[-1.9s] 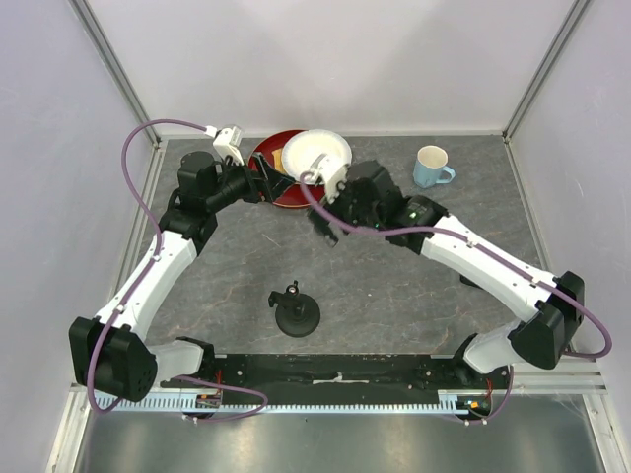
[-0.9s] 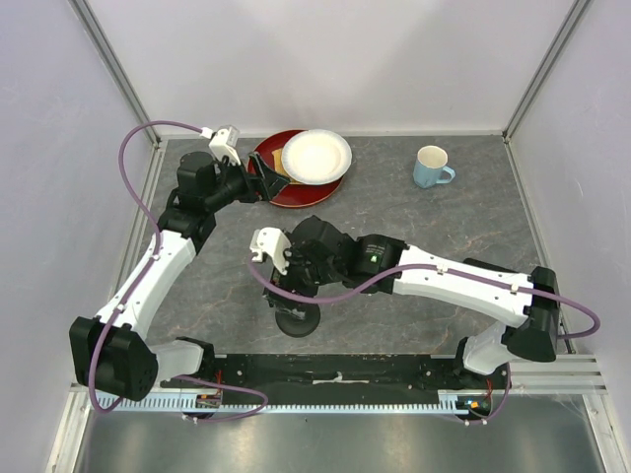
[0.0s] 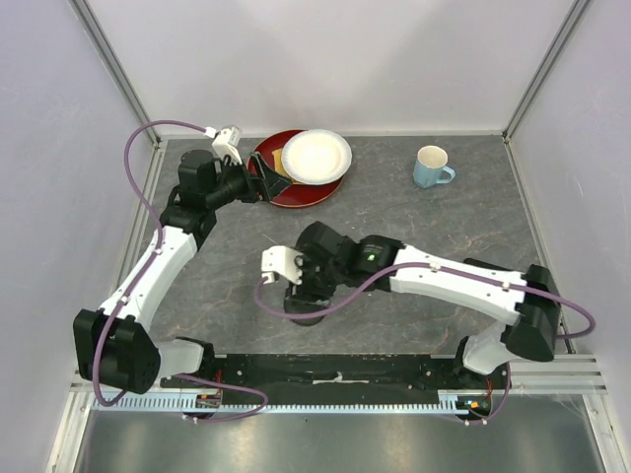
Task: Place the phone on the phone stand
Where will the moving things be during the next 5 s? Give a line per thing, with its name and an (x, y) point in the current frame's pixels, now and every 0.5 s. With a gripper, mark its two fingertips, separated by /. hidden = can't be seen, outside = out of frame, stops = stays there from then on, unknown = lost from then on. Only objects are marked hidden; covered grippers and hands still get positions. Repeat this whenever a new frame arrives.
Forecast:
black phone stand: (304, 299) (331, 262) (333, 257) stops
robot's left gripper: (270, 181)/(290, 180) (304, 195)/(318, 194) (312, 204)/(326, 202) (318, 210)/(335, 211) (328, 231)/(343, 234) (335, 230)/(338, 231) (336, 225)/(336, 225) (319, 218)/(334, 220) (307, 201)/(327, 205) (311, 207)/(330, 210) (311, 207)/(330, 211)
robot's right gripper: (306, 294)/(307, 271) (341, 258)/(346, 236) (334, 249)/(344, 218) (346, 221)/(366, 189) (349, 217)/(371, 186) (348, 218)/(370, 189) (352, 195)/(382, 176) (411, 162)/(442, 175) (481, 202)/(492, 234) (498, 249)/(499, 282) (510, 267)/(509, 299)

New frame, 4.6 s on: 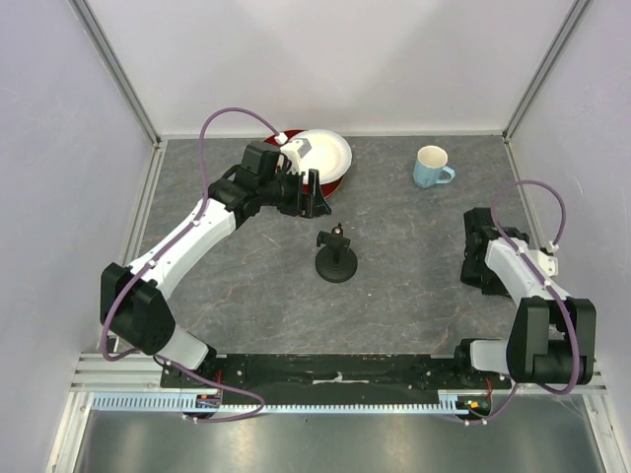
black smartphone: (489, 278) (489, 278) (487, 266) (474, 262) (473, 267) (471, 266) (419, 247) (412, 245) stops
robot's right gripper: (504, 257)/(503, 290) (509, 271)/(507, 302) (496, 241)/(511, 267) (446, 219)/(473, 234) (472, 221)/(499, 242) (495, 248)/(505, 278) (436, 225)/(448, 252) (398, 223)/(424, 229) (387, 237)/(414, 233) (396, 227)/(427, 223) (396, 236)/(423, 237)

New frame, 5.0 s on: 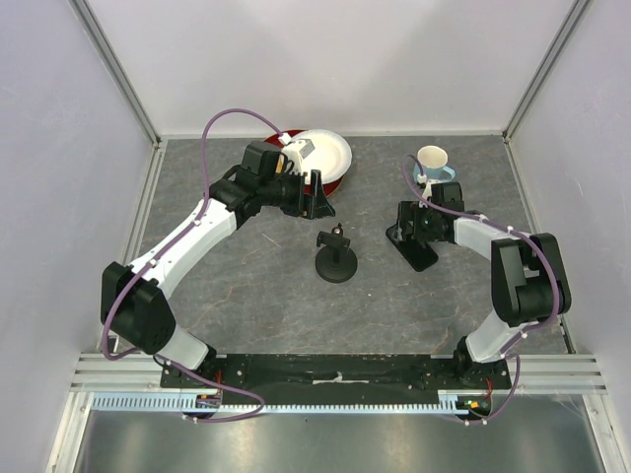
black smartphone: (411, 246) (402, 253) (400, 254) (398, 253) (393, 243) (384, 217) (352, 232) (350, 233) (350, 233) (352, 236) (354, 237)
robot's left gripper: (317, 209)/(334, 213) (317, 209)/(334, 213) (317, 209)/(335, 213) (317, 209)/(334, 213) (314, 205)/(331, 212) (328, 205)/(342, 217) (330, 207)/(344, 219) (326, 204)/(341, 216) stops
robot's right gripper: (395, 236)/(422, 236) (385, 247)/(413, 241) (384, 254)/(411, 244) (384, 252)/(408, 244) (382, 238)/(407, 234) (403, 206)/(407, 207) (387, 204)/(402, 203) (353, 215)/(376, 214) (345, 218)/(363, 216) (354, 244)/(377, 234) (357, 255)/(378, 237)

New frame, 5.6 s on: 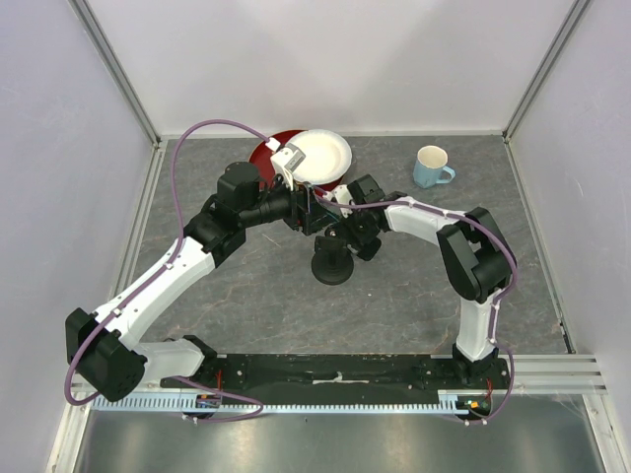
black smartphone: (357, 238) (357, 238) (360, 237) (371, 230) (377, 220) (372, 205) (373, 187) (372, 188) (362, 193) (347, 194) (331, 196)
robot's left gripper: (324, 204)/(340, 216) (324, 204)/(339, 216) (324, 204)/(339, 216) (324, 204)/(339, 216) (324, 204)/(339, 216) (322, 202)/(338, 214) (325, 182)/(348, 184) (340, 175)/(369, 172) (356, 171)/(362, 170) (326, 172)/(327, 172) (318, 168)/(319, 168)
robot's right gripper: (351, 250)/(368, 233) (351, 250)/(367, 233) (352, 247)/(370, 230) (369, 240)/(390, 227) (370, 224)/(391, 222) (368, 205)/(382, 210) (372, 191)/(383, 191) (370, 195)/(382, 194) (358, 208)/(373, 204) (332, 213)/(351, 203) (313, 228)/(343, 207)

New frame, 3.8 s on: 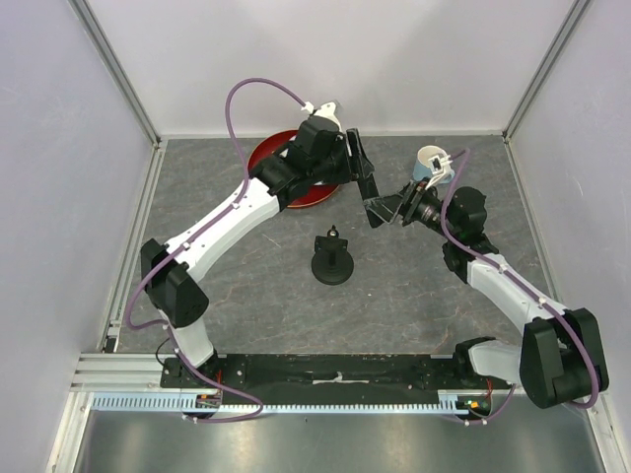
black smartphone: (369, 192) (353, 194) (337, 195) (326, 202) (328, 215) (349, 218) (385, 190) (382, 183) (356, 209) (329, 233) (319, 232)
robot's left gripper: (351, 172)/(372, 168) (342, 178)/(343, 177) (317, 166)/(318, 165) (314, 180)/(315, 179) (312, 186)/(313, 185) (314, 184)/(329, 166) (292, 170)/(313, 167) (315, 178)/(324, 185) (318, 201)/(318, 222) (315, 210)/(311, 233) (316, 219)/(313, 231)
robot's right gripper: (366, 201)/(379, 198) (342, 216)/(358, 209) (320, 222)/(348, 204) (324, 221)/(333, 216) (332, 219)/(335, 217) (350, 221)/(353, 220) (404, 188)/(407, 188) (384, 195)/(386, 194) (361, 221)/(361, 218) (336, 248)/(336, 244) (326, 246)/(327, 243)

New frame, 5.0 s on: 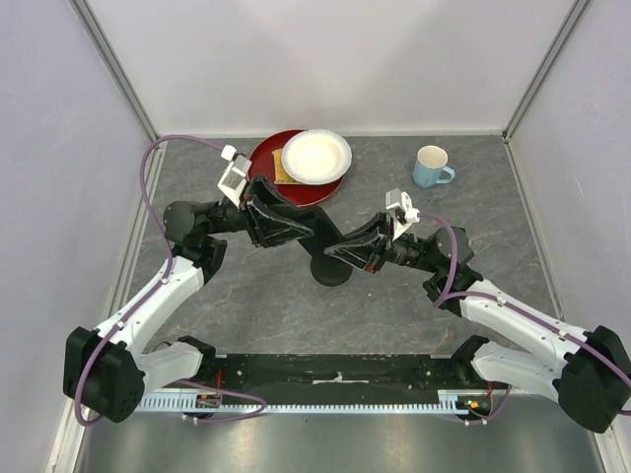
black smartphone: (318, 232) (299, 219) (280, 207) (262, 195) (263, 196) (267, 198) (274, 202) (282, 206) (290, 209) (295, 213) (296, 214)
robot's left gripper: (316, 220)/(313, 230) (315, 221)/(315, 222) (304, 207)/(304, 208) (246, 179)/(247, 180) (251, 180)/(252, 181) (257, 183)/(258, 183) (263, 185)/(264, 185) (269, 188)/(270, 188) (280, 194)/(281, 195) (286, 197)/(286, 198) (287, 198)/(287, 199)
robot's right gripper: (326, 245)/(327, 243) (324, 244)/(324, 242) (320, 223)/(336, 199) (339, 228)/(365, 212) (336, 238)/(350, 229) (333, 249)/(348, 238) (339, 252)/(349, 244) (349, 245)/(349, 245) (346, 243)/(361, 229) (348, 236)/(374, 215) (347, 247)/(360, 236)

